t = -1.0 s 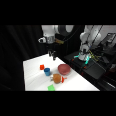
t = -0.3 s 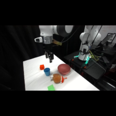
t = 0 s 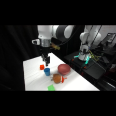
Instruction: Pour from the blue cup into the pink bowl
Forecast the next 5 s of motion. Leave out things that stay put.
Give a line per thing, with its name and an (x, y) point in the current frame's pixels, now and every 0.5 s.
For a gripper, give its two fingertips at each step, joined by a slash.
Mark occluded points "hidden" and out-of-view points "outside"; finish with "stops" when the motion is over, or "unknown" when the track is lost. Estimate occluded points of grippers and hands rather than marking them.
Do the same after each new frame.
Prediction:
blue cup: (47, 72) (47, 72) (47, 72) (47, 72) (46, 71) (45, 69) (45, 62) (52, 57) (59, 58) (65, 62) (67, 65)
gripper: (44, 61)/(47, 66) (45, 65)/(48, 71) (47, 68)/(49, 74) (47, 71)/(48, 76) (46, 74)/(47, 76) (45, 74)/(45, 74) (45, 64)/(45, 64) (52, 58)/(53, 58) (61, 59)/(61, 59) (66, 62)/(66, 62) (69, 63)/(69, 63)

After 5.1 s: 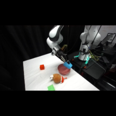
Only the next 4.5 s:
blue cup: (68, 65) (66, 68) (65, 66) (60, 59) (52, 60) (43, 63) (41, 68) (41, 72) (42, 73) (42, 73)
gripper: (69, 64)/(69, 64) (67, 67)/(67, 67) (65, 65)/(66, 65) (62, 58)/(62, 58) (53, 61)/(54, 61) (43, 64)/(44, 64) (41, 70)/(41, 70) (40, 74)/(40, 74) (42, 75)/(42, 75) (40, 72)/(40, 74)

